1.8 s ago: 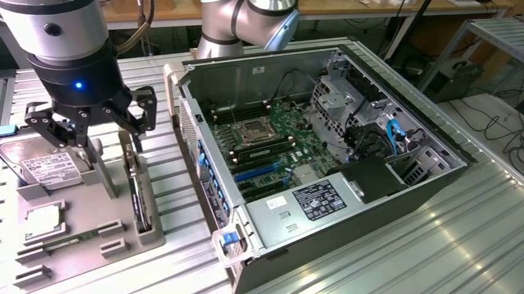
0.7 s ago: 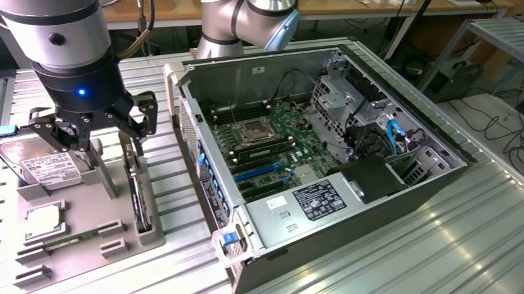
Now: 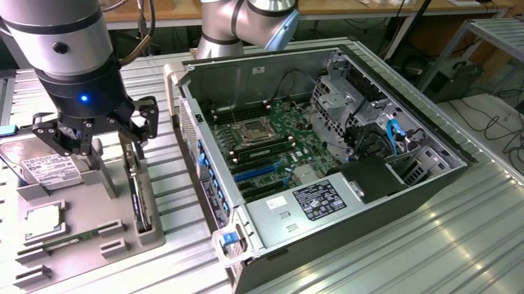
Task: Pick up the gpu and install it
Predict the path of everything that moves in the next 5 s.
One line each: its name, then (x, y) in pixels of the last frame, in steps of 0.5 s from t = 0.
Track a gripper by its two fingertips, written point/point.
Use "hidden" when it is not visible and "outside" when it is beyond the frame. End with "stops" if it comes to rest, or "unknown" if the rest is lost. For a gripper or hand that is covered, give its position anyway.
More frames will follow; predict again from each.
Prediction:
gripper: (139, 156)/(100, 165) (141, 163)/(102, 172) (142, 168)/(103, 178) (143, 170)/(104, 180) (143, 172)/(105, 181) (144, 174)/(106, 184) (144, 175)/(106, 185) (144, 176)/(107, 186) (145, 178)/(108, 188) stops

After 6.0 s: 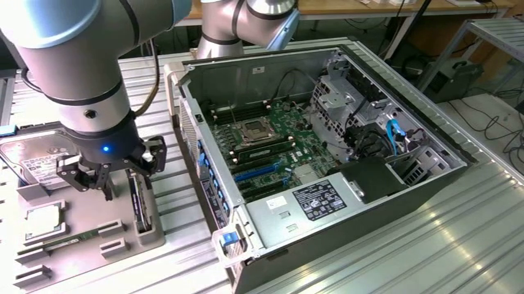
graphics card: (137, 190) (137, 190) (137, 190) (137, 190) (137, 190) (126, 174) (119, 162) (117, 156) (114, 149) (112, 142) (110, 136)
gripper: (148, 186)/(112, 196) (150, 187)/(115, 197) (151, 189)/(117, 199) (152, 192)/(118, 201) (142, 198)/(131, 201) (135, 178)/(123, 182) (126, 154)/(112, 158) (125, 150)/(111, 153) (123, 146)/(109, 150) (122, 142)/(107, 146) (120, 138)/(106, 142)

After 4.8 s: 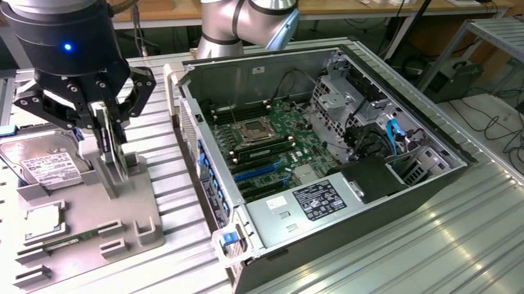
graphics card: (111, 138) (108, 131) (105, 123) (103, 117) (101, 110) (98, 103) (97, 98) (96, 96) (96, 96) (98, 95) (104, 94)
gripper: (121, 140)/(106, 143) (119, 135)/(104, 138) (117, 129)/(101, 132) (115, 124)/(99, 127) (113, 117)/(96, 120) (110, 111)/(93, 114) (108, 105)/(91, 108) (108, 104)/(91, 107) (108, 104)/(91, 107) (110, 104)/(93, 107) (116, 103)/(99, 106)

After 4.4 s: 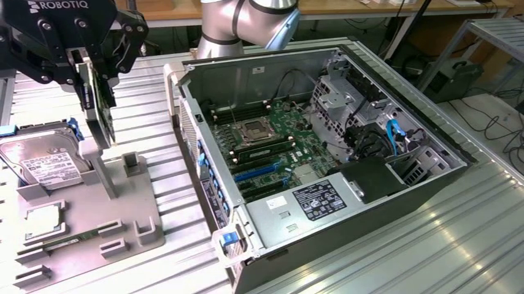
graphics card: (97, 96) (103, 95) (109, 94) (115, 92) (122, 91) (129, 90) (136, 88) (142, 87) (149, 86) (155, 85) (161, 84)
gripper: (110, 104)/(92, 107) (115, 103)/(98, 106) (120, 102)/(104, 105) (126, 101)/(109, 104) (132, 100)/(115, 103) (139, 99)/(123, 102) (144, 98)/(128, 101) (150, 97)/(135, 100) (157, 96)/(142, 99) (162, 95)/(147, 98) (166, 95)/(151, 97)

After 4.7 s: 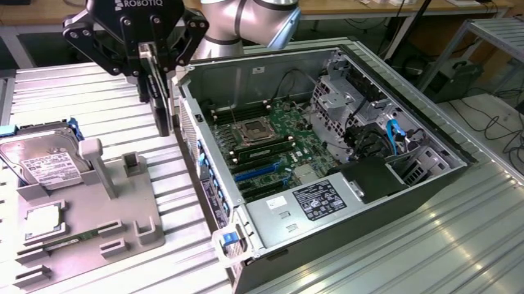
graphics card: (157, 85) (163, 84) (169, 83) (174, 82) (180, 82) (184, 81) (188, 81) (191, 80) (193, 80) (196, 80) (200, 79)
gripper: (163, 95)/(148, 98) (168, 94)/(153, 97) (174, 93)/(159, 96) (178, 93)/(164, 95) (183, 92)/(169, 94) (187, 91)/(172, 94) (191, 90)/(177, 93) (193, 90)/(179, 93) (194, 90)/(180, 93) (197, 90)/(183, 92) (200, 89)/(187, 92)

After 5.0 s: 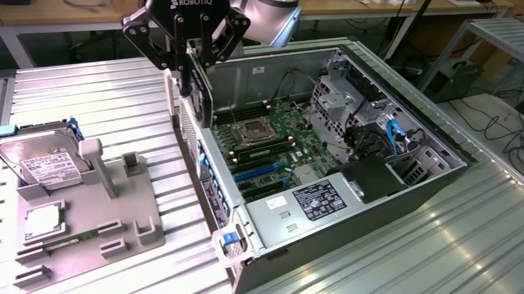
graphics card: (200, 79) (203, 79) (206, 78) (209, 78) (213, 77) (216, 77) (220, 77) (224, 76) (227, 76) (231, 75) (234, 74)
gripper: (200, 89)/(187, 92) (204, 89)/(190, 91) (207, 88)/(194, 91) (211, 88)/(197, 90) (214, 87)/(201, 89) (217, 86)/(204, 89) (221, 86)/(208, 88) (224, 85)/(211, 88) (227, 85)/(214, 87) (230, 84)/(217, 87) (233, 84)/(220, 86)

